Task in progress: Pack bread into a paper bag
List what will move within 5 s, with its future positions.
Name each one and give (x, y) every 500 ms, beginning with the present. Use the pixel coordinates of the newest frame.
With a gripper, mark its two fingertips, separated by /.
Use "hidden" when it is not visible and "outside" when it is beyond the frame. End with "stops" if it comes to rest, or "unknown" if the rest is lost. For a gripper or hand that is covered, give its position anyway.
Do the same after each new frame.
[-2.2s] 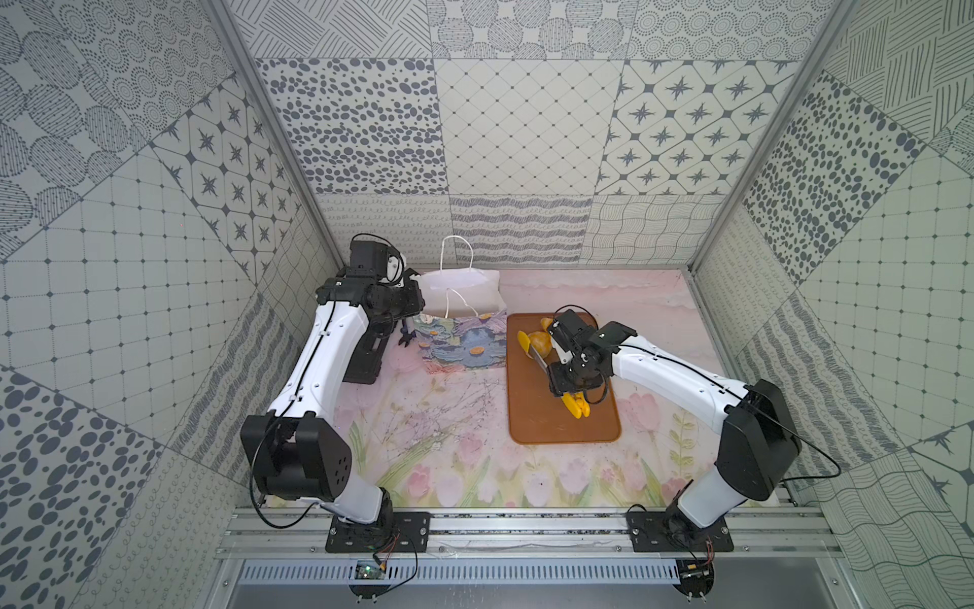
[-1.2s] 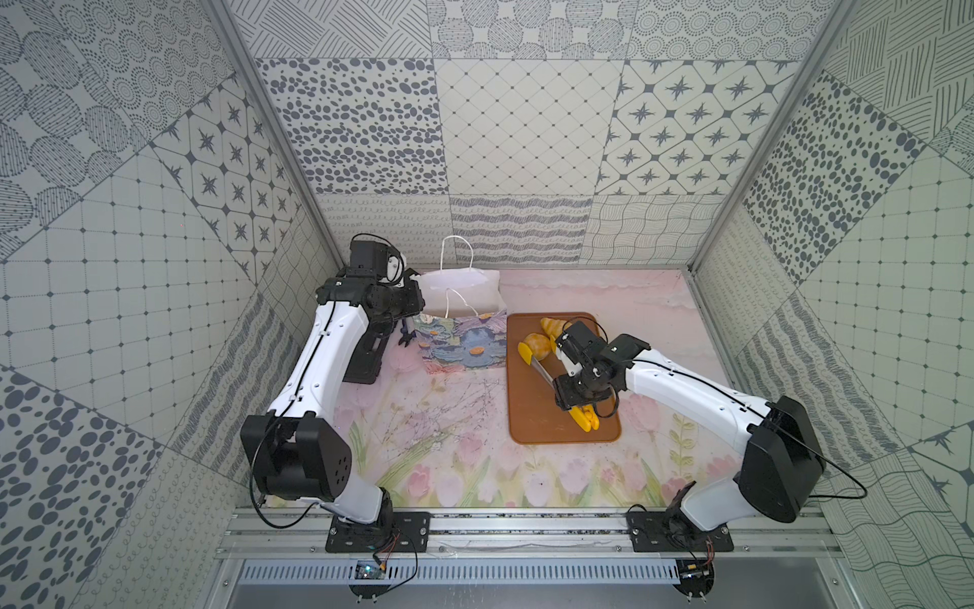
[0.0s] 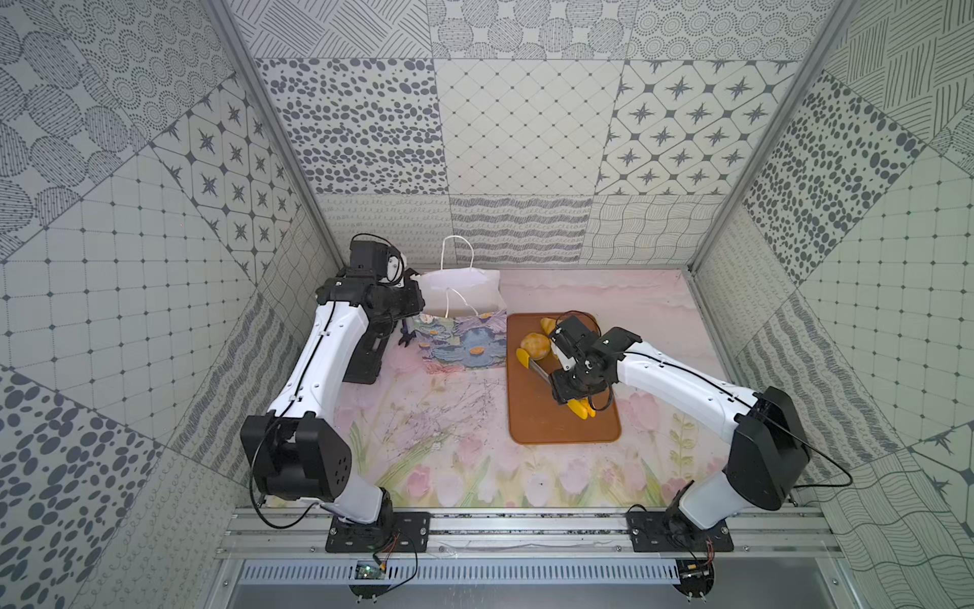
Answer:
yellow-tipped metal tongs: (558, 378) (557, 375) (563, 369) (571, 360) (575, 332) (552, 312) (522, 308) (502, 310) (496, 315) stops
round bread roll: (536, 346) (535, 344) (539, 337) (547, 327) (548, 289) (520, 263) (488, 262) (466, 268) (460, 275) stops
robot's right gripper: (554, 396)/(578, 389) (552, 394)/(574, 388) (552, 392)/(571, 386) (567, 384)/(587, 378) (572, 356)/(594, 349) (551, 336)/(573, 326) (518, 332)/(540, 321) (500, 336)/(522, 324) stops

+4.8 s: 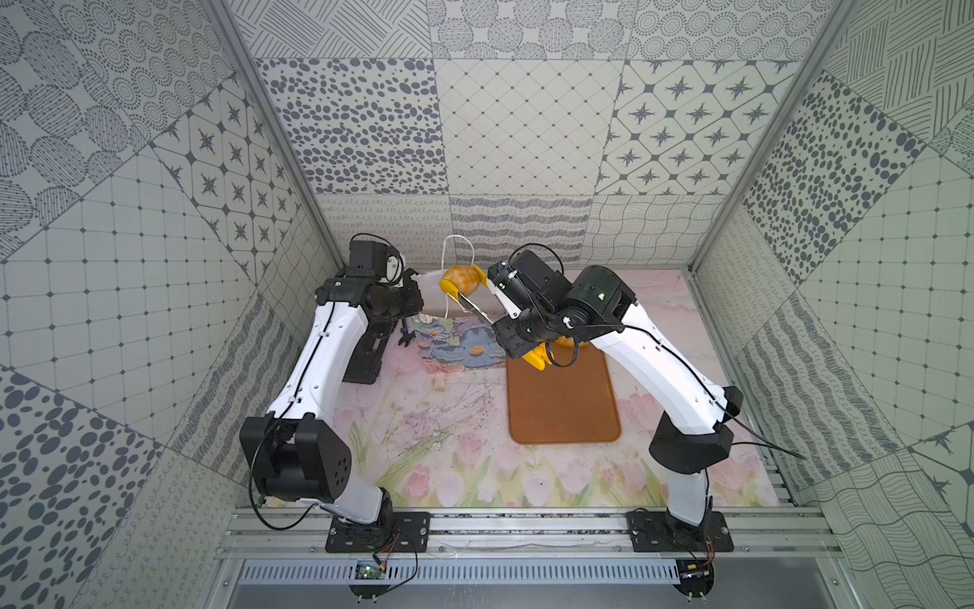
yellow-tipped metal tongs: (495, 317) (496, 315) (508, 321) (553, 313) (585, 326) (601, 341) (603, 346) (597, 346) (589, 347) stops
robot's right gripper: (498, 340)/(521, 326) (499, 339)/(523, 324) (513, 343)/(537, 329) (552, 335)/(577, 324) (586, 348)/(611, 340) (596, 361)/(621, 355) (597, 365)/(621, 359) (590, 363)/(614, 358) (584, 365)/(607, 359) (583, 363)/(604, 357) (578, 360)/(600, 353)

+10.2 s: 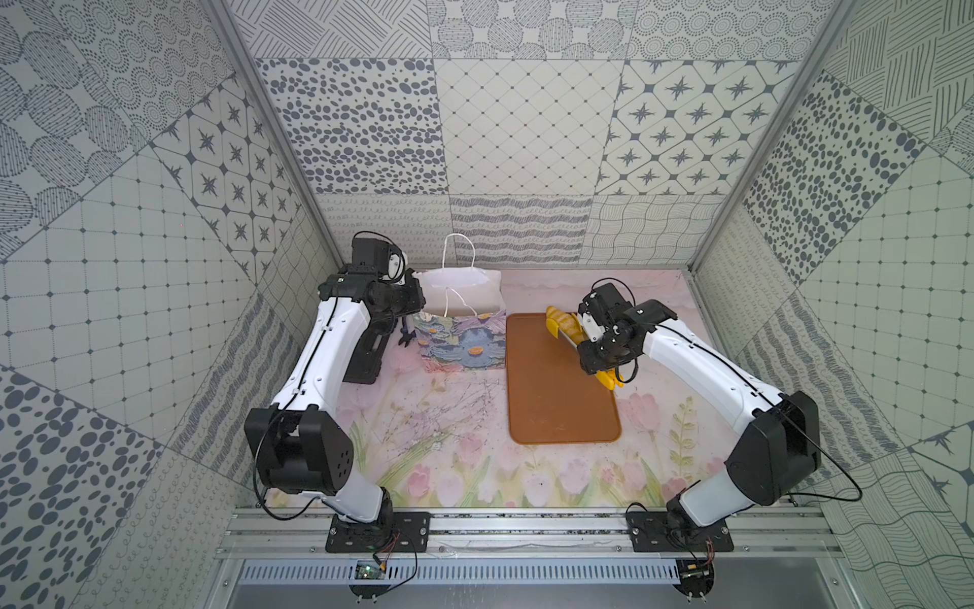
yellow-tipped metal tongs: (583, 346) (585, 338) (587, 327) (584, 311) (572, 299) (549, 297) (523, 295) (506, 302) (500, 306) stops
golden croissant: (565, 323) (567, 310) (566, 295) (558, 274) (542, 259) (515, 254) (485, 251) (469, 259) (465, 267) (462, 274) (462, 276)
robot's right gripper: (582, 366)/(602, 360) (586, 365)/(606, 359) (586, 351)/(607, 344) (584, 333)/(605, 325) (573, 325)/(595, 314) (551, 324)/(572, 312) (525, 321)/(545, 307) (511, 327)/(530, 312) (507, 331)/(525, 316) stops

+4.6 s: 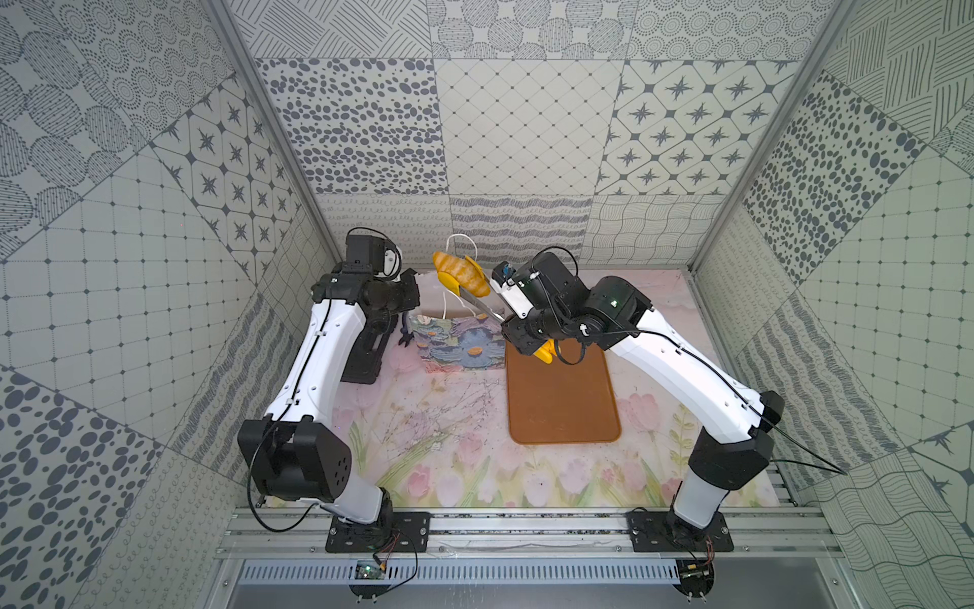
yellow-tipped metal tongs: (496, 311) (496, 312) (496, 315) (496, 315) (499, 312) (517, 298) (540, 294) (572, 292) (605, 297) (625, 308) (640, 319)
robot's right gripper: (503, 334)/(521, 319) (503, 337)/(521, 321) (503, 338)/(521, 323) (504, 339)/(523, 323) (506, 335)/(525, 320) (520, 325)/(541, 309) (541, 321)/(562, 306) (570, 319)/(594, 307) (600, 325)/(625, 317) (620, 329)/(645, 324) (631, 339)/(656, 336)

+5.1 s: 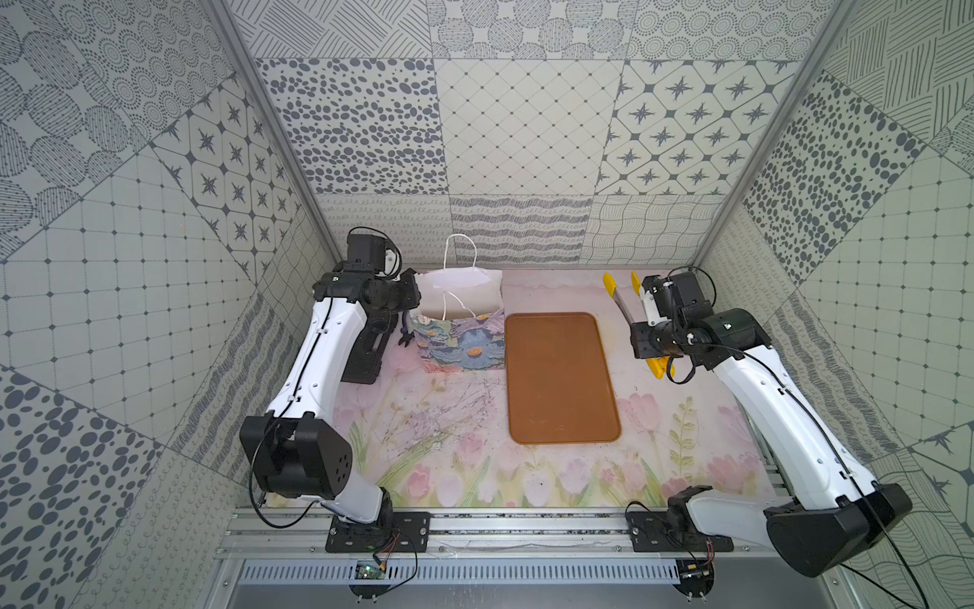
yellow-tipped metal tongs: (641, 320) (648, 332) (654, 341) (654, 345) (652, 350) (649, 356) (646, 361) stops
robot's left gripper: (410, 298)/(420, 296) (408, 299)/(421, 295) (407, 299)/(422, 295) (402, 300)/(424, 294) (393, 301)/(428, 292) (385, 293)/(423, 283) (371, 295)/(411, 284) (369, 302)/(408, 290) (367, 315)/(406, 303) stops
robot's right gripper: (632, 340)/(657, 337) (638, 350)/(661, 350) (642, 358)/(665, 359) (642, 359)/(664, 361) (641, 364)/(663, 366) (639, 370)/(660, 372) (636, 377)/(657, 380) (633, 386)/(654, 389) (636, 387)/(659, 391) (632, 386)/(668, 392) (632, 379)/(670, 386)

